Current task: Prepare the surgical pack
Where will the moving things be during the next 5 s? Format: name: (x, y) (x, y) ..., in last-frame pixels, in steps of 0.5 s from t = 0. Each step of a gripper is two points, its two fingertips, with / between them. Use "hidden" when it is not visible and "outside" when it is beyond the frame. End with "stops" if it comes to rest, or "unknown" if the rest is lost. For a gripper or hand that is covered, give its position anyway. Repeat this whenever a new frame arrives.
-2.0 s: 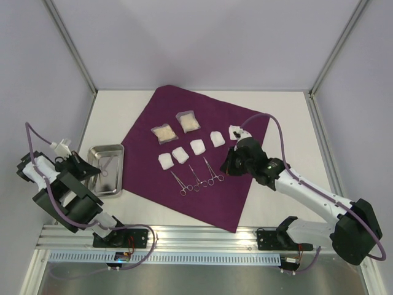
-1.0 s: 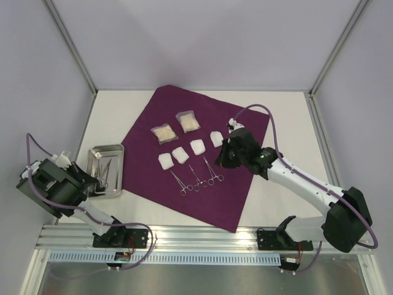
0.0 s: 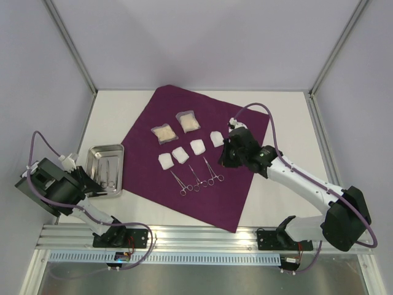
long steel forceps: (212, 173) (212, 173) (212, 173) (215, 172) (217, 172) (220, 170) (221, 170) (222, 170) (221, 167) (219, 160) (200, 152)
robot's left gripper: (100, 187)/(101, 187) (86, 187)/(91, 186) (89, 185)/(95, 185) (90, 185)/(96, 184) (91, 185)/(97, 184) (92, 185)/(98, 184) (93, 185)/(99, 185) (93, 185)/(99, 185) (96, 182)/(102, 182) (111, 173)/(117, 175) (163, 157)/(168, 164)
robot's right gripper: (219, 162)/(219, 162) (214, 165)/(219, 164) (205, 168)/(212, 166) (210, 170)/(214, 168) (211, 169)/(212, 169) (213, 167)/(213, 167) (218, 170)/(219, 169) (219, 171)/(220, 171) (220, 170)/(220, 170) (218, 160)/(218, 160) (192, 147)/(192, 147)

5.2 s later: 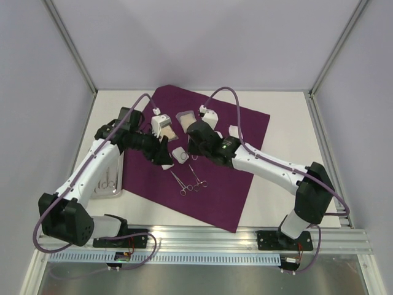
long steel forceps: (189, 148) (182, 149) (180, 150) (179, 149) (164, 147) (113, 156) (103, 170) (108, 174) (111, 178) stops
robot's left gripper: (167, 157)/(173, 163) (173, 157)/(179, 161) (175, 156)/(178, 158) (176, 157)/(176, 157) (163, 154)/(163, 154) (111, 167)/(111, 167) (104, 181)/(104, 181) (106, 187)/(106, 187) (107, 187)/(107, 187) (105, 182)/(105, 182) (107, 182)/(107, 182)
robot's right gripper: (189, 146)/(189, 146) (182, 146)/(182, 146) (180, 148)/(180, 148) (180, 148)/(180, 148) (174, 149)/(183, 150) (178, 154)/(186, 154) (181, 162)/(190, 161) (183, 162)/(191, 162) (184, 165)/(193, 164) stops

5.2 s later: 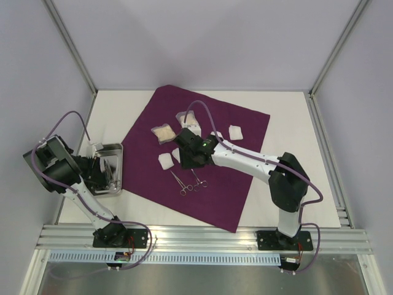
short steel forceps: (198, 179) (198, 179) (198, 179) (198, 179) (198, 179) (198, 179) (200, 177) (191, 163) (179, 152) (175, 149) (173, 150)
robot's left gripper: (105, 184)/(106, 184) (99, 178)/(103, 178) (96, 175)/(101, 176) (98, 178)/(103, 179) (98, 179)/(103, 179) (99, 179)/(104, 180) (100, 178)/(105, 178) (117, 165)/(122, 168) (158, 163)/(162, 170) (167, 155)/(172, 160) (171, 157)/(171, 157)
robot's right gripper: (184, 167)/(192, 166) (189, 168)/(199, 166) (201, 173)/(203, 172) (200, 179)/(202, 178) (197, 178)/(199, 177) (198, 179)/(199, 178) (201, 178)/(201, 178) (200, 160)/(200, 160) (182, 149)/(182, 149) (177, 149)/(177, 149) (175, 148)/(175, 148)

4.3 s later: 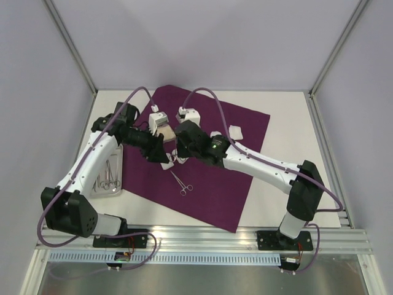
short steel forceps: (176, 149) (173, 149) (173, 151) (132, 156) (101, 171) (102, 174) (105, 177) (109, 178) stops
robot's left gripper: (165, 155)/(169, 161) (170, 156)/(172, 158) (170, 157)/(170, 157) (128, 165)/(128, 165) (101, 181)/(101, 181) (104, 184)/(104, 184) (108, 185)/(108, 185) (106, 187)/(108, 187) (103, 181)/(106, 181) (101, 177)/(105, 177) (103, 180)/(107, 181)
robot's right gripper: (179, 148)/(179, 148) (175, 148)/(175, 148) (174, 150)/(178, 150) (175, 155)/(183, 153) (172, 163)/(181, 160) (175, 166)/(184, 164) (176, 167)/(184, 165) (176, 168)/(184, 166) (183, 173)/(186, 172) (186, 181)/(187, 180) (185, 183)/(186, 182)

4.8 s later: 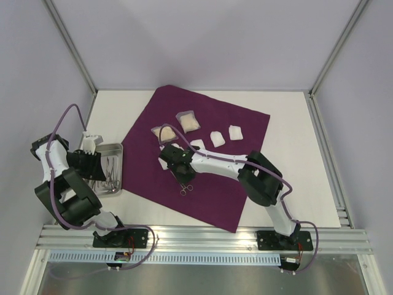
steel needle holder: (182, 184) (182, 184) (182, 184) (183, 183) (185, 177) (176, 157) (167, 157) (165, 155) (155, 155) (125, 157) (104, 172)
robot's left gripper: (102, 178)/(106, 179) (103, 180)/(108, 181) (104, 182)/(109, 183) (104, 182)/(109, 183) (105, 178)/(110, 179) (134, 158)/(138, 163) (156, 164)/(159, 169) (161, 163)/(163, 164) (160, 164)/(160, 164) (123, 169)/(123, 169) (104, 182)/(104, 182)
robot's right gripper: (185, 183)/(187, 181) (185, 183)/(186, 182) (183, 184)/(185, 183) (184, 184)/(184, 184) (188, 177)/(188, 177) (180, 156)/(180, 156) (168, 156)/(168, 156) (165, 155)/(165, 155) (164, 157)/(166, 157) (167, 165)/(175, 163) (160, 171)/(167, 169)

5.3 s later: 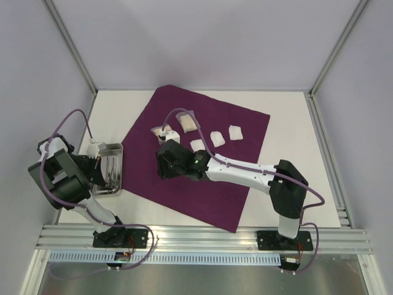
white gauze pad: hidden hidden hidden (166, 161) (166, 161) (166, 161) (166, 161) (166, 161) (166, 161) (168, 161) (178, 159)
robot's left gripper: (105, 185)/(105, 185) (107, 187)/(107, 187) (104, 185)/(107, 185) (95, 173)/(101, 174) (141, 152)/(147, 156) (161, 153)/(167, 155) (161, 157)/(166, 159) (158, 154)/(164, 157) (159, 158)/(163, 160) (162, 160)/(162, 160) (171, 161)/(171, 161)
robot's right gripper: (159, 173)/(166, 170) (160, 174)/(167, 172) (162, 173)/(170, 171) (193, 150)/(200, 150) (212, 151)/(219, 151) (216, 154)/(224, 154) stops

